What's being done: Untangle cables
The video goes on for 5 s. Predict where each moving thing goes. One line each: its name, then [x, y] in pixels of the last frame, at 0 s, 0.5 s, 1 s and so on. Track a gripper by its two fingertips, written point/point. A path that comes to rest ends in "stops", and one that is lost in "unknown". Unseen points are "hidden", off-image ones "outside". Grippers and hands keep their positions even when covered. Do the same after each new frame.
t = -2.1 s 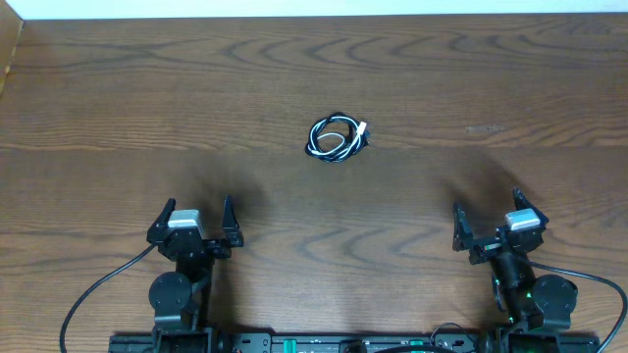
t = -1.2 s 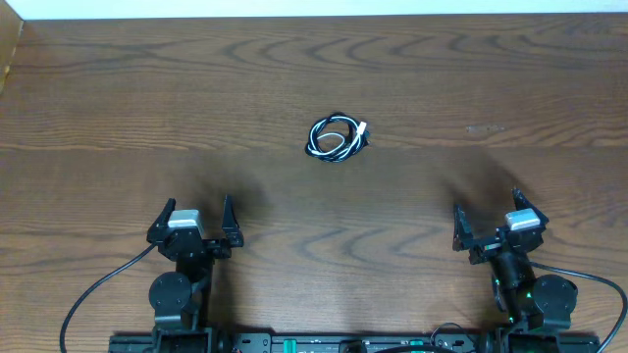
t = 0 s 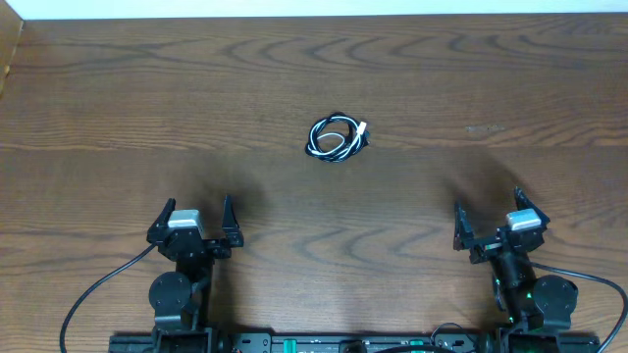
robot's left gripper: [177, 201]/[229, 198] [177, 201]/[229, 198] [179, 199]/[231, 197] [182, 138]/[238, 142] [249, 85]/[303, 100] [285, 73]/[334, 88] [294, 83]/[340, 96] [307, 107]/[334, 114] [310, 117]/[328, 125] [311, 121]/[326, 128] [312, 123]/[327, 130]
robot's right gripper: [457, 202]/[511, 190] [457, 203]/[511, 190] [454, 203]/[507, 190] [461, 165]/[517, 148] [451, 105]/[498, 89] [439, 91]/[479, 83] [437, 92]/[476, 85] [436, 95]/[477, 88] [437, 100]/[477, 94] stops

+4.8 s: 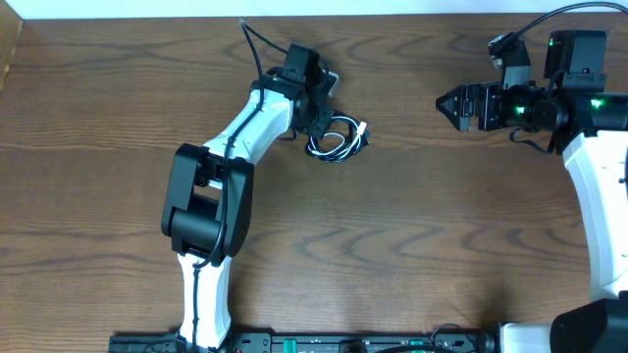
black cable: [338, 137] [339, 139] [345, 142] [355, 137] [365, 132] [372, 128] [365, 128] [359, 128] stops
white cable: [338, 137] [339, 139] [347, 142] [358, 138] [368, 133] [375, 129] [369, 129] [363, 128] stops
robot's left gripper: [312, 120]/[328, 127] [313, 131]/[324, 135] [328, 131]/[330, 132] [348, 91]/[350, 92] [362, 100]/[363, 101] [353, 106]/[354, 107] [341, 111]/[342, 112] stops
robot's right gripper: [437, 102]/[478, 97] [439, 102]/[481, 97] [432, 105]/[474, 100] [407, 105]/[448, 95] [409, 101]/[441, 93] [399, 94]/[419, 98] [372, 95]/[386, 106] [364, 104]/[376, 114] [364, 94]/[374, 103] [358, 96]/[366, 104] [353, 101]/[359, 106]

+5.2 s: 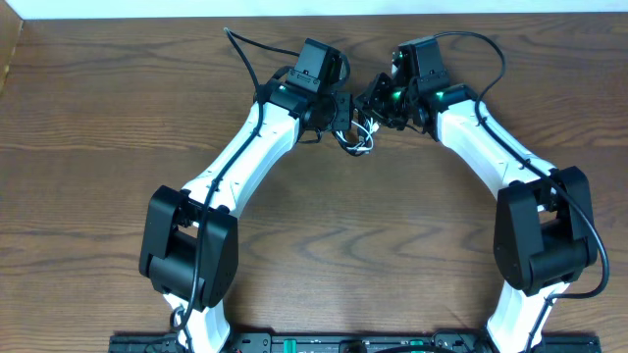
robot's left gripper: [343, 113]/[344, 113] [343, 113]/[344, 113] [340, 114]/[342, 114] [341, 111]/[343, 112] [322, 99]/[323, 100] [389, 151]/[401, 161] [330, 112]/[347, 112] [307, 127]/[323, 123] [266, 118]/[280, 111] stops
robot's right gripper: [354, 101]/[360, 106] [354, 103]/[357, 106] [355, 103]/[355, 103] [368, 107]/[372, 109] [456, 110]/[461, 115] [475, 114]/[483, 122] [444, 108]/[459, 116] [353, 113]/[370, 115] [336, 118]/[352, 125] [339, 127]/[350, 133] [340, 126]/[341, 127]

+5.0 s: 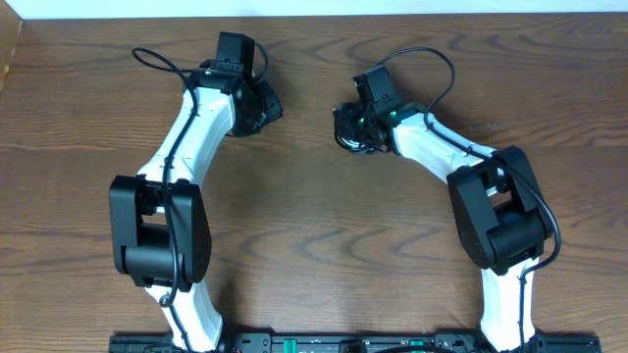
black cable: [357, 132] [362, 136] [374, 160] [375, 161] [373, 162] [372, 162] [376, 159] [379, 148] [379, 150] [374, 161] [373, 164]
white cable: [357, 133] [361, 137] [373, 160] [374, 161] [372, 162] [371, 162] [376, 159] [379, 148] [379, 152] [374, 163] [373, 166]
robot's left gripper: [263, 120]/[277, 112] [272, 121]/[284, 115] [294, 125]/[315, 118] [324, 145]/[336, 139] [334, 147]/[341, 143] [346, 140]/[353, 137] [351, 151]/[357, 149] [351, 153]/[356, 150] [352, 151]/[355, 150] [350, 149]/[352, 148] [359, 130]/[367, 132]
robot's right gripper: [340, 126]/[342, 127] [350, 137]/[350, 137] [362, 160]/[368, 162] [357, 144]/[366, 147] [358, 147]/[363, 149] [359, 153]/[359, 153] [362, 143]/[362, 143] [371, 102]/[371, 102] [423, 118]/[423, 118] [432, 134]/[440, 138] [427, 133]/[445, 141]

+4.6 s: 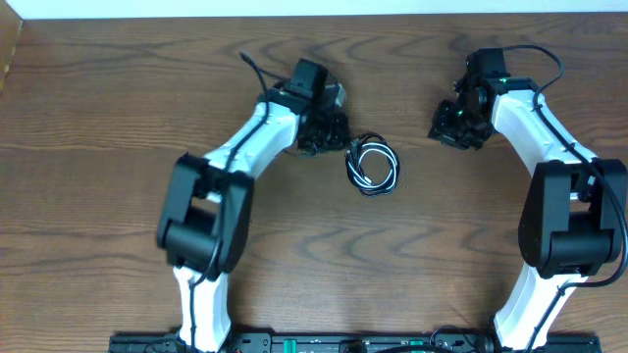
black cable: [373, 164] [373, 164] [373, 164] [373, 165] [375, 161] [381, 145] [387, 128] [387, 128] [375, 125] [369, 122] [366, 120]
white cable: [373, 166] [373, 166] [373, 166] [373, 167] [375, 163] [381, 145] [386, 126] [387, 126] [374, 124] [369, 120] [367, 117]
robot's left gripper: [346, 140]/[351, 140] [372, 140]/[382, 143] [385, 164]/[397, 167] [386, 174]/[402, 178] [396, 171]/[398, 172] [392, 136]/[392, 137] [389, 133]/[389, 133] [389, 133]/[389, 133] [386, 129]/[386, 129] [375, 127]/[376, 127] [373, 125]/[374, 125]
robot's right gripper: [429, 135]/[440, 139] [430, 133]/[449, 141] [436, 135]/[456, 144] [435, 135]/[458, 145] [429, 130]/[453, 141] [417, 112]/[437, 123] [415, 83]/[421, 91] [411, 91]/[417, 91] [408, 91]/[413, 96] [378, 108]/[385, 114] [372, 122]/[380, 127]

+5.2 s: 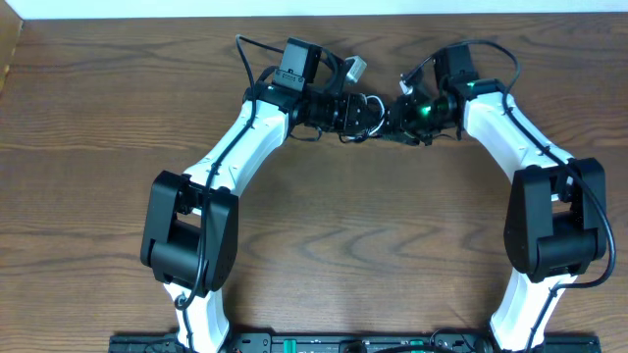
black cable: [365, 120] [336, 104] [317, 96] [333, 105] [346, 111] [346, 109] [352, 111] [359, 121] [365, 134] [367, 143] [368, 149]
white cable: [366, 116] [335, 103] [314, 95] [330, 106] [343, 113] [343, 112] [351, 114] [358, 124] [362, 136] [363, 143] [363, 148]
robot's left gripper: [378, 118]/[379, 118] [346, 94]/[347, 94] [327, 86]/[328, 86] [352, 97]/[353, 97] [354, 99]/[355, 99] [355, 90]/[357, 90] [360, 81]/[361, 80] [338, 47]/[340, 47] [325, 98]/[326, 99] [293, 137]/[294, 137] [299, 163]/[301, 163]
robot's right gripper: [371, 130]/[379, 135] [400, 138]/[408, 142] [425, 136]/[436, 141] [366, 105]/[378, 113] [352, 107]/[370, 126] [350, 106]/[364, 124] [365, 119]/[365, 119] [380, 140]/[380, 140] [393, 151]/[393, 151] [410, 153]/[410, 153] [411, 138]/[418, 141]

